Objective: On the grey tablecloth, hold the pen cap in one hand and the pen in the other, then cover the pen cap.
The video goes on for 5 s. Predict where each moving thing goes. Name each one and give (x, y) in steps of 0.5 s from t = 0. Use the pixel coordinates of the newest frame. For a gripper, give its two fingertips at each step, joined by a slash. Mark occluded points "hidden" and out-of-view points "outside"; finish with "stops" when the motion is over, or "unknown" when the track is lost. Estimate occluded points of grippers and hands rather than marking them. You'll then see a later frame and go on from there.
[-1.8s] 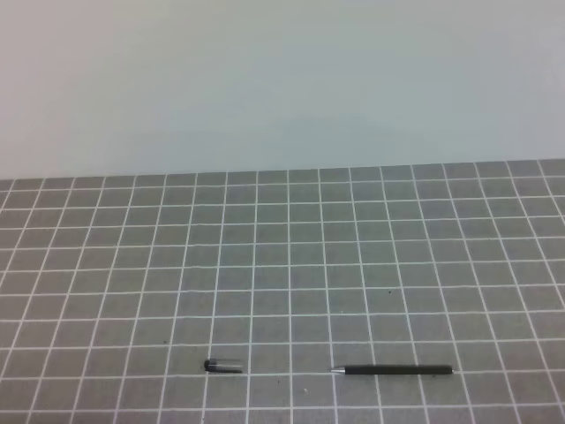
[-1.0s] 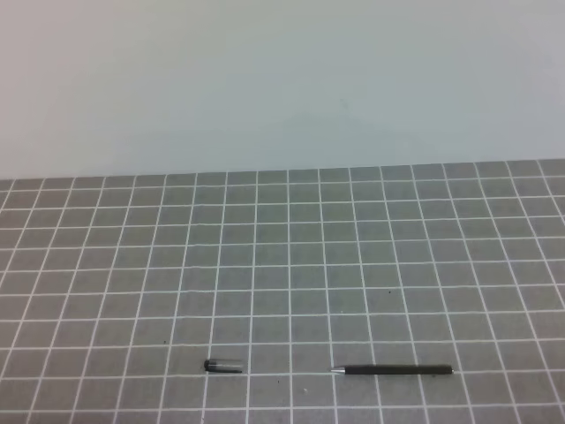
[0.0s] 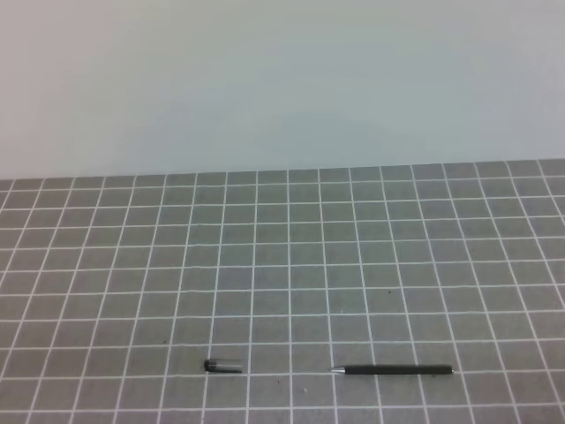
right gripper: outside outside outside outside outside outside outside outside outside (495, 364)/(527, 367) (450, 382)/(480, 383)

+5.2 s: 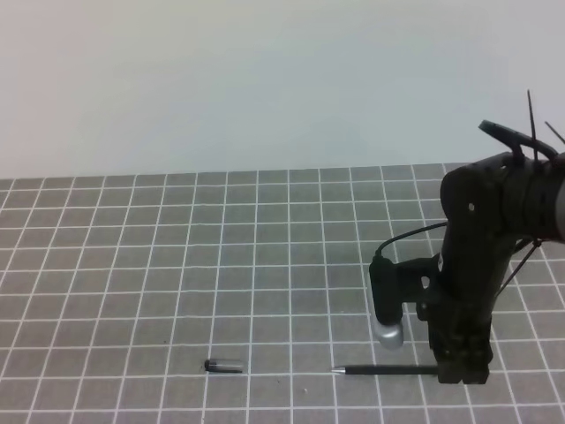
black pen: (393, 369) (393, 369) (392, 362) (396, 359) (387, 346) (382, 339) (385, 338) (395, 327) (399, 317) (399, 316) (399, 311)
left gripper: outside outside outside outside (16, 400)/(26, 373) (62, 329)/(77, 303) (129, 342)/(149, 312) (162, 368)/(188, 340) (193, 389)/(219, 364) (203, 384)/(217, 366) (204, 369)/(212, 356)
right gripper: (448, 378)/(476, 382) (443, 377)/(467, 385) (441, 367)/(464, 382) (449, 362)/(473, 368) (438, 354)/(460, 357) (432, 351)/(452, 352) (435, 349)/(453, 351) (442, 339)/(454, 345) (447, 331)/(459, 339) stops

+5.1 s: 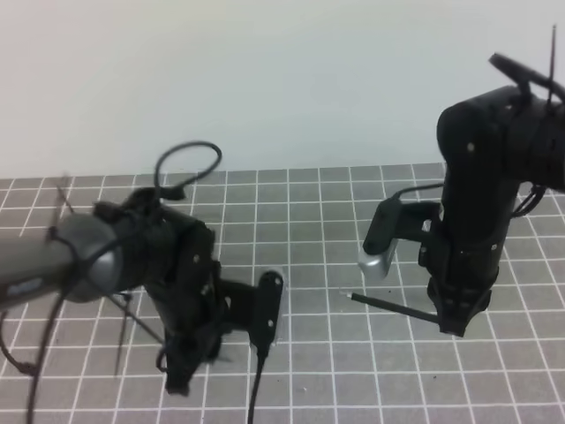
black pen: (399, 309) (364, 270) (380, 352) hidden hidden hidden hidden hidden hidden hidden hidden
clear and black pen cap: (215, 353) (197, 294) hidden hidden (257, 387) (248, 392) hidden hidden hidden hidden hidden
left gripper: (201, 362)/(210, 351) (181, 304)/(188, 291) (168, 340)/(172, 327) (224, 378)/(229, 364) (246, 382)/(253, 368) (251, 400)/(258, 387) (271, 421)/(278, 410) (281, 422)/(285, 417) (280, 422)/(284, 415) (276, 422)/(280, 413) (240, 395)/(245, 379)
right gripper: (447, 325)/(457, 334) (400, 300)/(410, 313) (425, 402)/(436, 415) outside outside outside outside outside outside outside outside

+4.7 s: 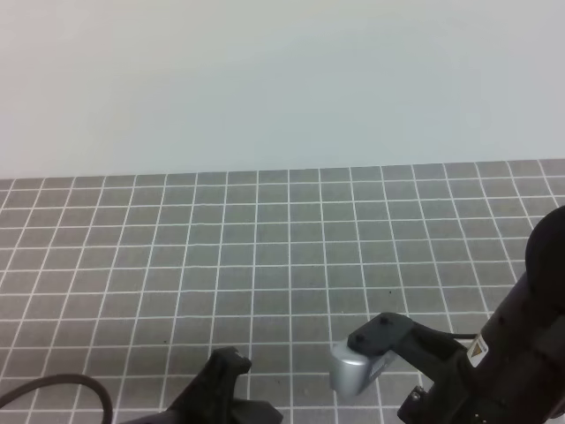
black pen: hidden (365, 344) (398, 316) (406, 299) (398, 305) (387, 316) (375, 322) stops
clear and black pen cap: hidden (331, 303) (379, 279) (397, 264) (388, 270) (376, 279) (362, 284) stops
left gripper: (275, 422)/(280, 413) (216, 376)/(221, 356) outside (132, 406)/(99, 364) (147, 405)/(107, 354) (166, 402)/(122, 341) (183, 395)/(143, 329) (210, 393)/(182, 314) (256, 397)/(255, 332) (290, 394)/(295, 382) (303, 409)/(306, 396)
right gripper: outside (388, 404)/(398, 414) (413, 375)/(423, 382) (415, 350)/(425, 354) (403, 351)/(413, 354) (401, 355)/(419, 356) (409, 334)/(436, 339) (456, 314)/(480, 328) (546, 382)/(558, 396) outside outside

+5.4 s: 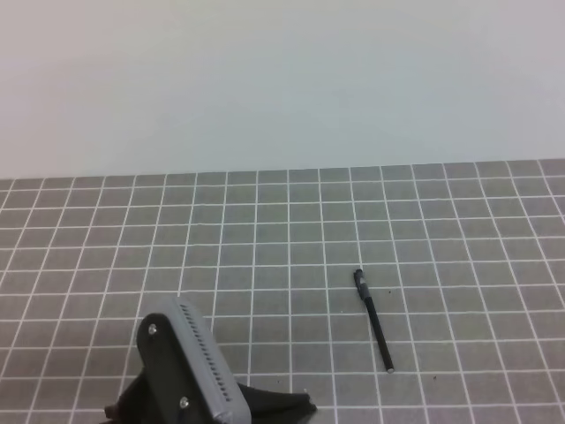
left gripper: (309, 414)/(311, 401) (242, 398)/(244, 385) (290, 215)/(276, 193) outside outside outside outside outside outside outside outside

